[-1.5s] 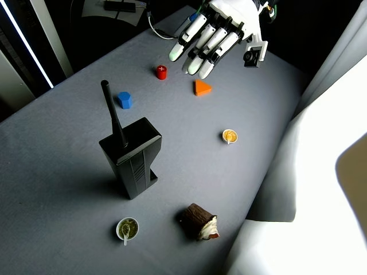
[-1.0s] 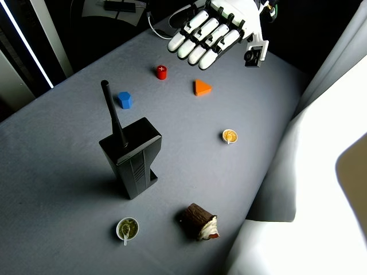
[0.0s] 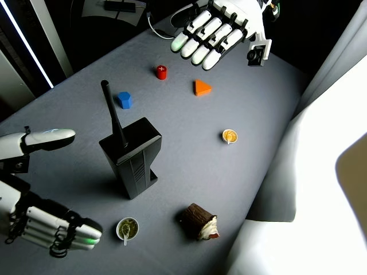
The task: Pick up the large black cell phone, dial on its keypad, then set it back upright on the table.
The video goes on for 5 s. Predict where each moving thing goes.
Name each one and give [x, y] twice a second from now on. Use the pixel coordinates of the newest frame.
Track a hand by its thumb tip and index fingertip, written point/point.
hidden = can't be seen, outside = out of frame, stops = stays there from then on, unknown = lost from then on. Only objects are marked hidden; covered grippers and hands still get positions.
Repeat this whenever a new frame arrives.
large black cell phone: [131, 155] [131, 155] [131, 155] [132, 155] [134, 156] [135, 155] [139, 136] [146, 116] [150, 98] [151, 83] [152, 72]
left robot hand: [74, 135]/[100, 231] [92, 130]/[122, 224] [111, 126]/[143, 217] [121, 125]/[159, 207] [119, 142]/[165, 185] [122, 142]/[162, 165] [125, 129]/[169, 148] [130, 117]/[182, 134] [134, 103]/[187, 118] [135, 88]/[185, 100] [134, 78]/[186, 87]
right robot hand: [192, 54]/[173, 50] [193, 55]/[174, 51] [193, 56]/[175, 52] [194, 57]/[176, 53] [195, 57]/[177, 52] [195, 57]/[177, 53] [193, 61]/[175, 55] [189, 66]/[172, 57] [191, 72]/[175, 65] [198, 78]/[183, 78] [197, 84]/[180, 87]

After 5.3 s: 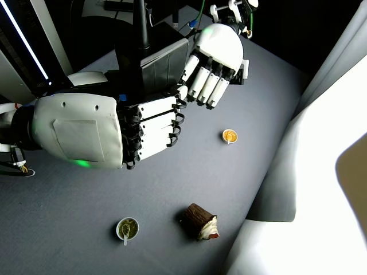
large black cell phone: [152, 73] [151, 72] [151, 73] [152, 73] [151, 78] [142, 92] [137, 108] [130, 122] [120, 131] [118, 139] [116, 146]
left robot hand: [134, 79]/[185, 88] [133, 78]/[185, 87] [134, 78]/[185, 87] [134, 79]/[185, 88] [132, 83]/[184, 93] [122, 94]/[175, 107] [117, 106]/[168, 121] [111, 117]/[160, 134] [102, 128]/[152, 143] [100, 135]/[149, 150] [98, 142]/[145, 157]
right robot hand: [196, 85]/[178, 89] [196, 84]/[177, 88] [200, 85]/[183, 95] [202, 85]/[186, 97] [193, 80]/[177, 83] [189, 73]/[171, 70] [176, 67]/[150, 54] [169, 62]/[142, 44] [186, 60]/[178, 54] [191, 61]/[185, 54] [196, 62]/[193, 54]

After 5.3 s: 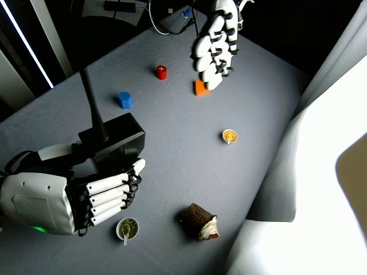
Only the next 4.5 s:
large black cell phone: [115, 151] [113, 151] [112, 151] [111, 152] [108, 154] [107, 156] [107, 155] [109, 156] [106, 156] [105, 156]
left robot hand: [97, 146]/[143, 162] [96, 146]/[142, 161] [95, 147]/[141, 161] [94, 148]/[140, 162] [92, 150]/[138, 164] [91, 151]/[136, 166] [91, 150]/[136, 165] [89, 143]/[144, 175] [89, 133]/[140, 192] [40, 104]/[105, 194]
right robot hand: [200, 62]/[197, 54] [199, 62]/[197, 54] [199, 61]/[198, 53] [199, 61]/[197, 53] [197, 60]/[194, 51] [197, 60]/[193, 49] [197, 60]/[193, 49] [197, 60]/[193, 49] [197, 60]/[193, 49] [195, 61]/[189, 51]

